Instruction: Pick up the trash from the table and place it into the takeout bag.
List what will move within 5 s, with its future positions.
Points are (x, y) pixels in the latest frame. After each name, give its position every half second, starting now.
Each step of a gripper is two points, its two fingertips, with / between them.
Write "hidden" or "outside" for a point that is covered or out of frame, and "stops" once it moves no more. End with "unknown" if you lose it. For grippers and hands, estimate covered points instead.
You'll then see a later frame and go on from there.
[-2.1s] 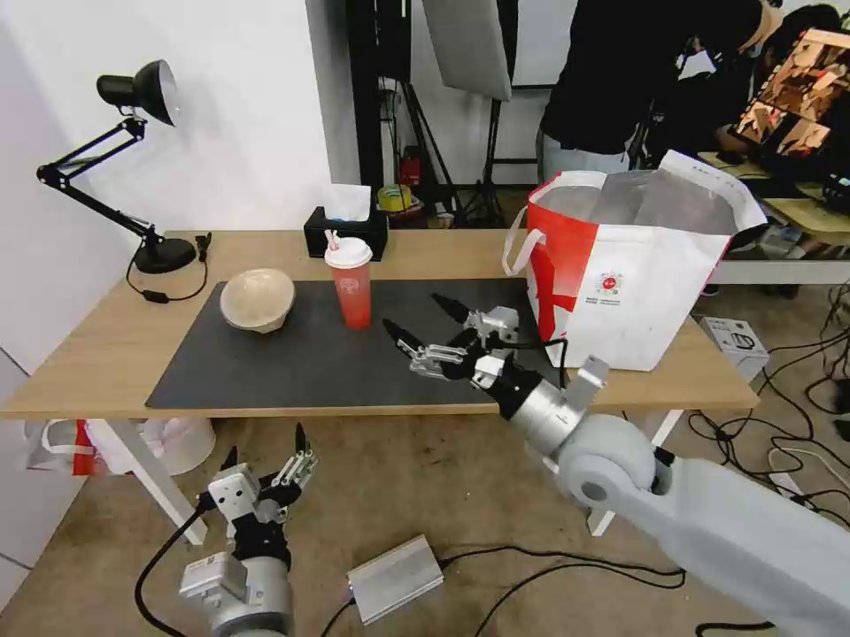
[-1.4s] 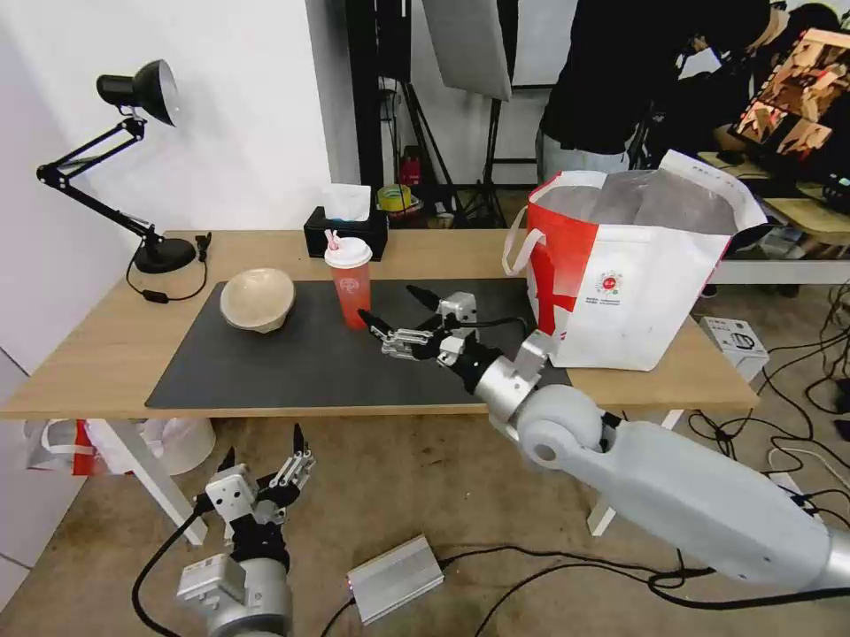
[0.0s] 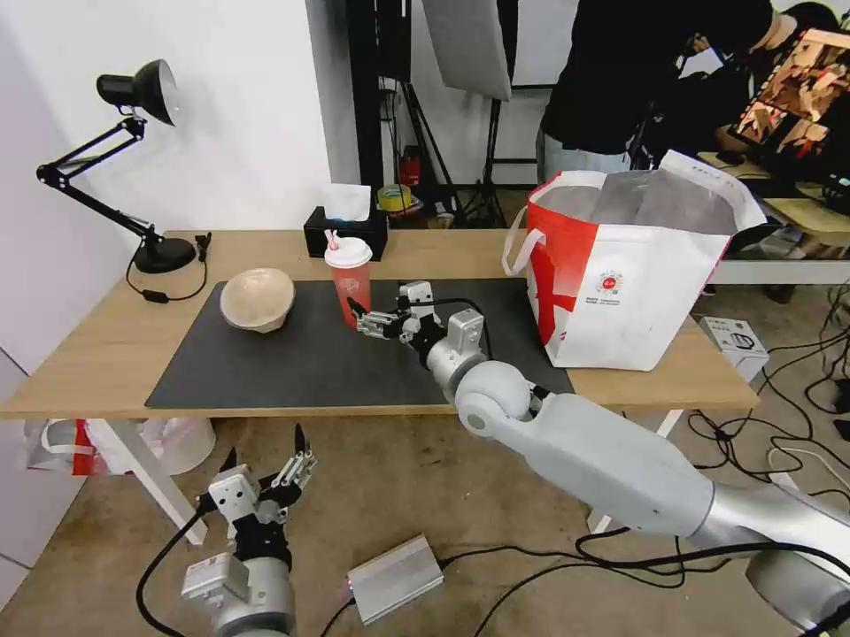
robot's left gripper: (233, 455)/(300, 428) (237, 459)/(303, 432) (237, 460)/(304, 433) (237, 459)/(304, 433) (239, 459)/(305, 433) (240, 458)/(307, 432) (243, 458)/(309, 433) (247, 457)/(313, 432) (253, 456)/(318, 433) stops
robot's right gripper: (399, 284)/(350, 300) (401, 286)/(352, 299) (394, 285)/(347, 297) (390, 277)/(343, 289) (379, 276)/(333, 286) (372, 276)/(325, 286) (374, 277)/(328, 286) (373, 277)/(328, 285) (375, 276)/(330, 283) (364, 274)/(332, 279) (359, 262)/(353, 263)

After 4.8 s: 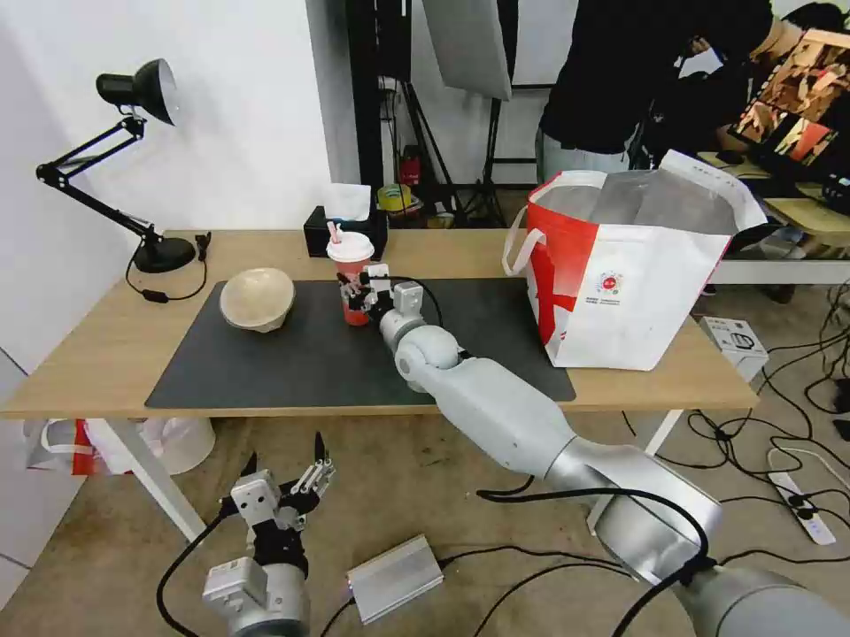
red cup with white lid and straw: (352, 276) (365, 261) (379, 244) (390, 227) (408, 196) (436, 170) (482, 139) (543, 108) (590, 98) (627, 102) (638, 126)
robot's right gripper: (355, 272)/(341, 274) (366, 255)/(364, 256) (372, 240)/(370, 241) (385, 222)/(383, 222) (398, 193)/(396, 194) (422, 167)/(421, 168) (473, 137)/(471, 137) (533, 105)/(531, 104) (586, 88)/(584, 87) (619, 98)/(617, 98) (628, 124)/(626, 123)

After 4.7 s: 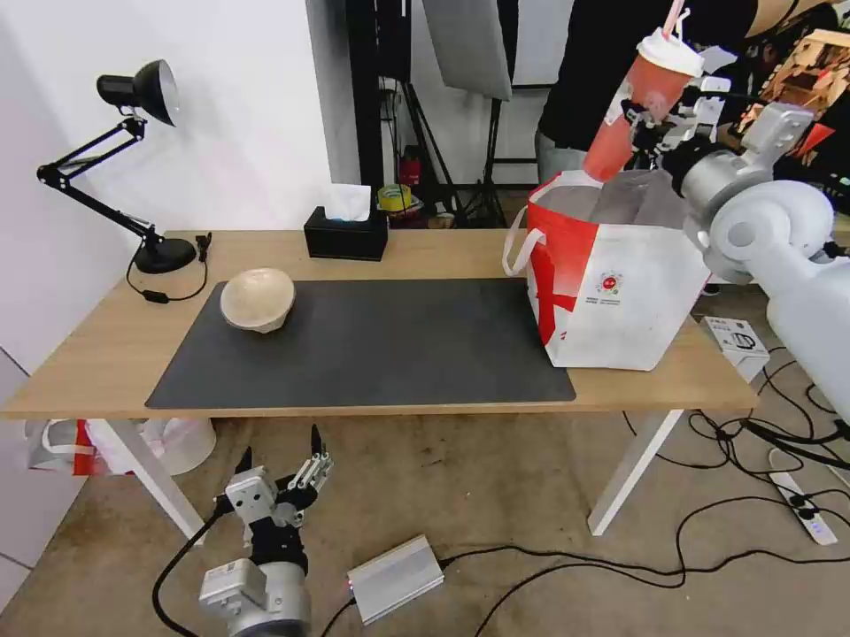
red cup with white lid and straw: (641, 104) (635, 141) (619, 177) (604, 192) (590, 207) hidden hidden hidden hidden hidden hidden
robot's right gripper: (629, 104)/(628, 104) (621, 141)/(619, 141) (608, 174)/(606, 174) (597, 186)/(594, 186) (600, 191)/(571, 189) (619, 184)/(567, 183) (634, 179)/(579, 181) (634, 148)/(575, 148) (623, 167)/(559, 168) (608, 227)/(540, 231) (604, 290)/(535, 297)

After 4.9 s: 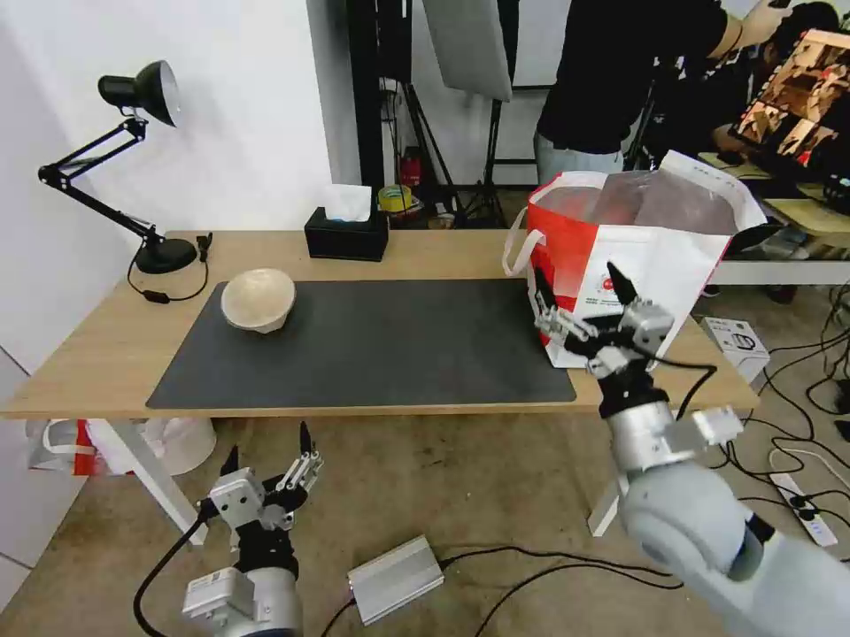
robot's left gripper: (234, 453)/(305, 426) (235, 452)/(305, 425) (238, 450)/(307, 423) (237, 447)/(306, 420) (235, 447)/(305, 420) (235, 445)/(305, 419) (218, 434)/(281, 399) (227, 417)/(269, 371) (242, 374)/(262, 320) (246, 340)/(264, 286) (244, 354)/(264, 303)
robot's right gripper: (607, 274)/(537, 281) (601, 330)/(531, 337) (594, 384)/(525, 390) (593, 417)/(523, 421) stops

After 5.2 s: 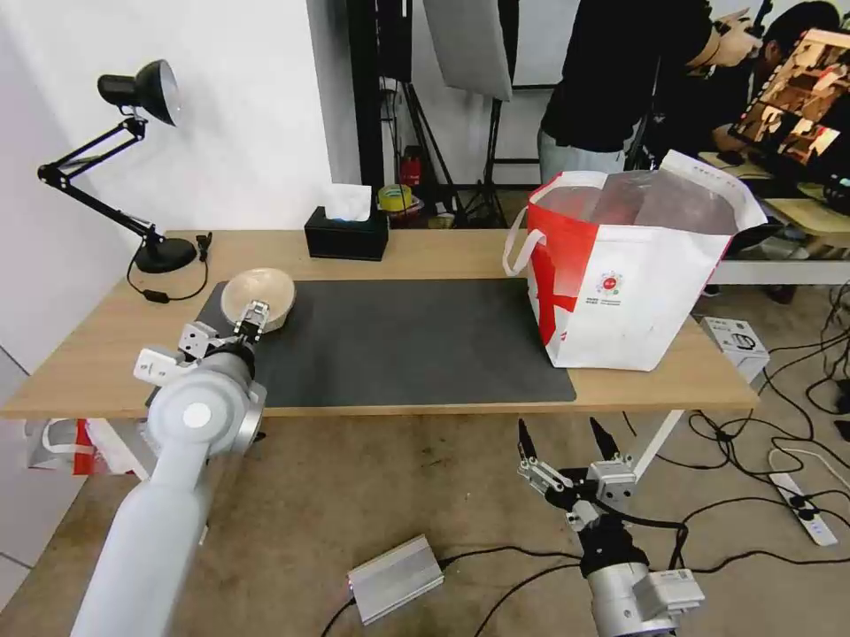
beige paper bowl: (258, 300) (258, 300) (258, 300) (258, 300) (258, 300) (259, 299) (263, 295) (265, 291) (268, 287) (273, 280) (275, 264)
robot's left gripper: (243, 353)/(263, 303) (245, 340)/(265, 290) (247, 332)/(266, 283) (242, 333)/(261, 285) (248, 336)/(270, 290) (250, 333)/(272, 288) (261, 323)/(282, 278) (265, 315)/(279, 284) (271, 300)/(274, 293) (268, 299)/(268, 299) (270, 281)/(271, 281)

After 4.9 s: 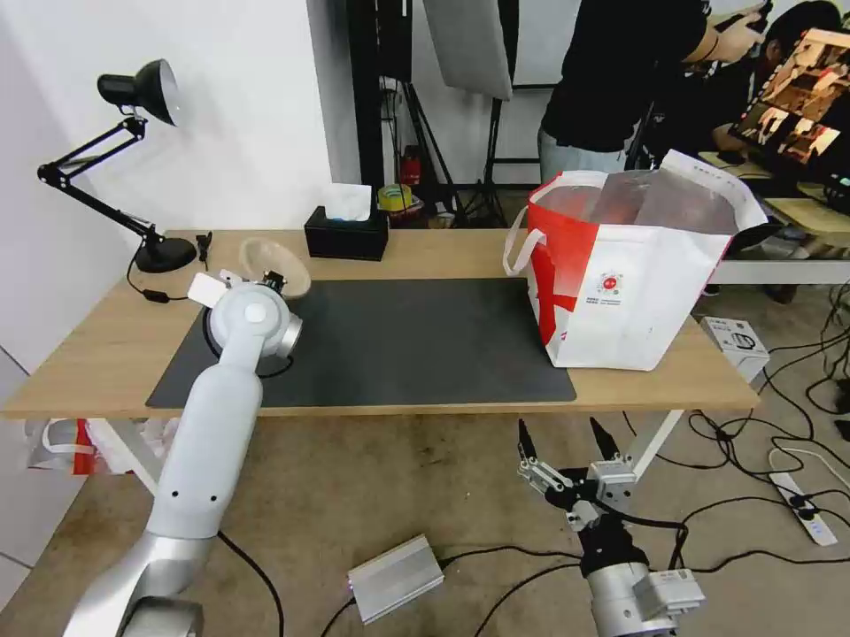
beige paper bowl: (275, 271) (276, 239) (301, 203) (353, 161) (417, 126) (487, 108) (537, 107) (560, 132) (582, 157) (598, 179) (595, 195)
robot's left gripper: (271, 287)/(271, 287) (265, 263)/(265, 263) (290, 236)/(290, 236) (343, 191)/(343, 191) (416, 159)/(416, 159) (474, 142)/(474, 142) (528, 137)/(528, 137) (559, 145)/(559, 145) (572, 181)/(573, 181) (574, 209)/(575, 209) (572, 218)/(572, 218)

